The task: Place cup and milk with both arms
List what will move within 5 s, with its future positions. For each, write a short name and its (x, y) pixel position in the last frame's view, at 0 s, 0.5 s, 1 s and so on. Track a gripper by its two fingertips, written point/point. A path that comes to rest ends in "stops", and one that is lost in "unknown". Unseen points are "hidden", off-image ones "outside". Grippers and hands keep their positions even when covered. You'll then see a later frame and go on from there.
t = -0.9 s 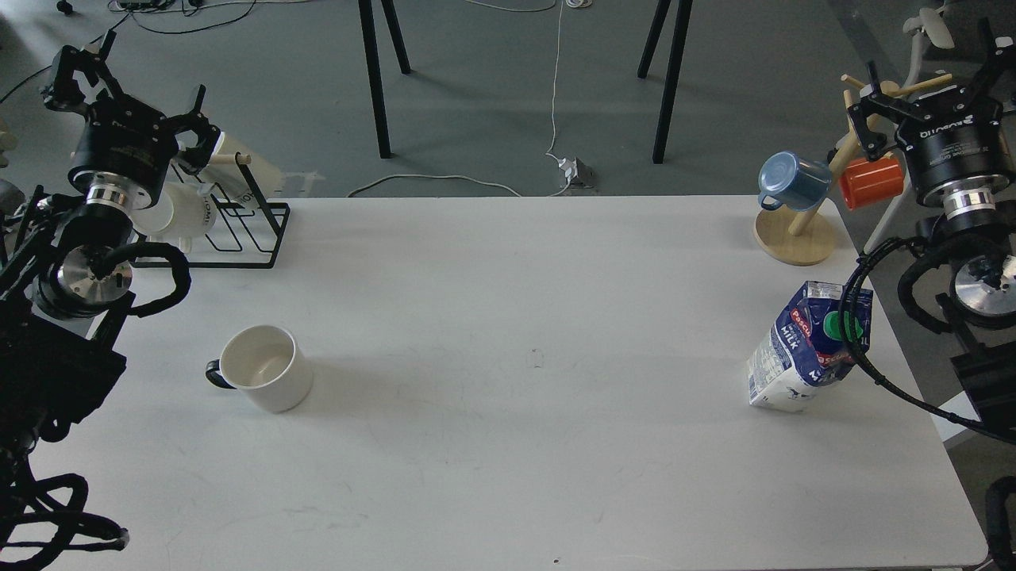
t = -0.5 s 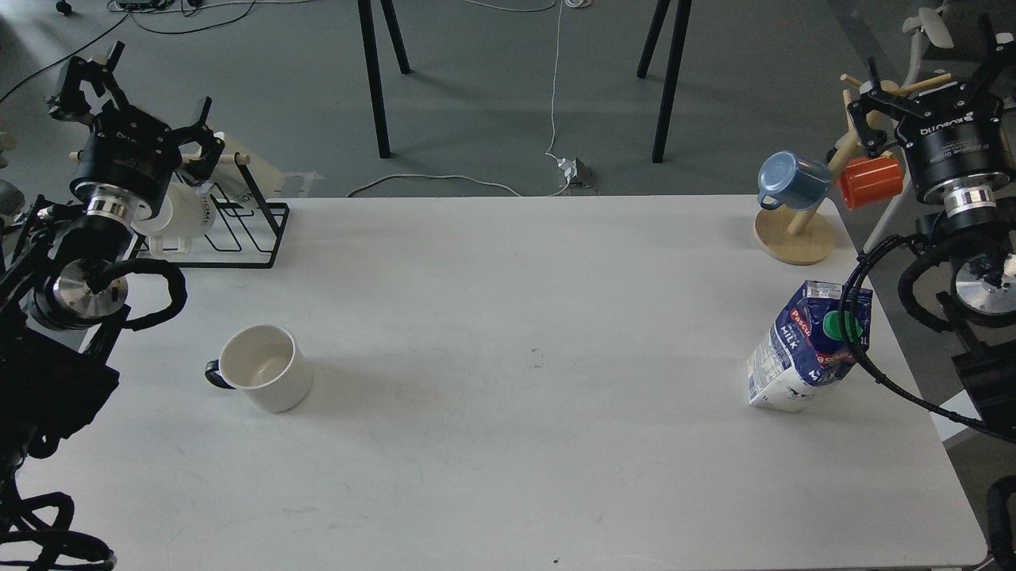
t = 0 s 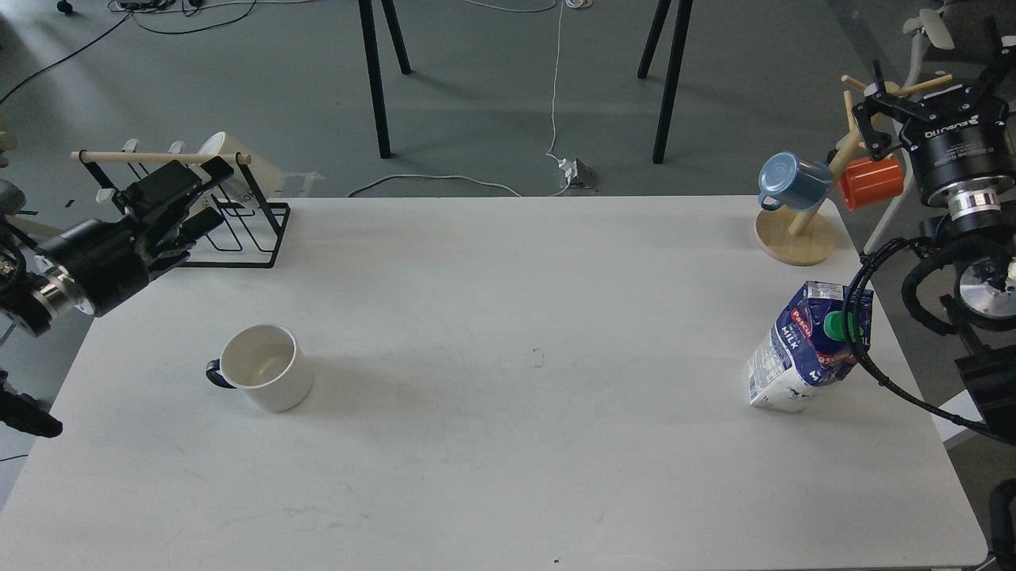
white mug with black handle: (264, 368) (264, 368) (264, 368) (272, 360) (393, 302) (497, 300) (531, 345) (557, 379) stops
robot's left gripper: (227, 187)/(216, 228) (228, 307)/(191, 297) (243, 351)/(213, 340) (247, 346)/(245, 345) (326, 280)/(325, 279) (549, 313)/(547, 311) (546, 352)/(536, 343) (540, 335)/(503, 305) (375, 21)/(365, 76) (127, 36)/(203, 92) (105, 69)/(184, 119)
robot's right gripper: (970, 25)/(869, 61) (980, 26)/(878, 62) (972, 28)/(871, 64) (972, 26)/(871, 62) (980, 30)/(879, 66) (1003, 24)/(898, 61) (1000, 28)/(896, 65) outside/(925, 81) outside (952, 391)/(867, 403) (842, 408)/(769, 420)

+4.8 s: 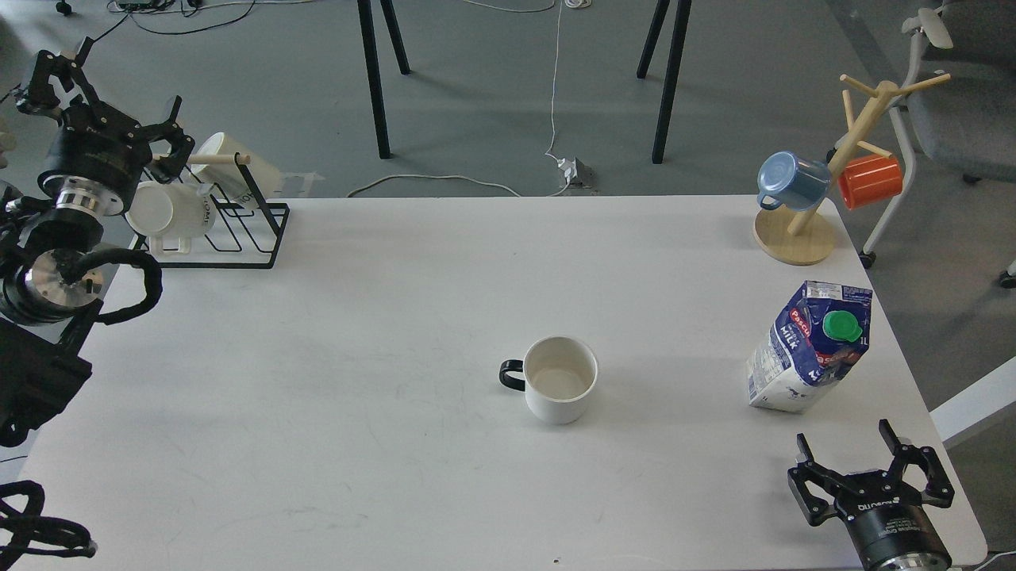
white mug with black handle: (557, 379) (557, 379) (557, 379) (557, 379) (557, 379) (557, 379) (551, 381) (530, 388) stops
blue and white milk carton with green cap: (808, 346) (808, 345) (808, 345) (808, 341) (807, 342) (795, 337) (724, 321) (614, 331) (619, 346) stops
robot's left gripper: (107, 64)/(185, 114) (94, 61)/(172, 112) (88, 65)/(167, 116) (82, 68)/(161, 119) (85, 68)/(163, 119) (85, 70)/(163, 121) (87, 73)/(165, 124) (82, 82)/(159, 133) stops
robot's right gripper: (867, 422)/(793, 434) (836, 374)/(763, 386) (834, 356)/(761, 369) (842, 375)/(768, 388) (862, 358)/(787, 369) (829, 315)/(795, 321) (741, 289)/(707, 299) (632, 310)/(598, 322) (641, 321)/(601, 336) (662, 339)/(596, 363) (732, 381)/(660, 407)

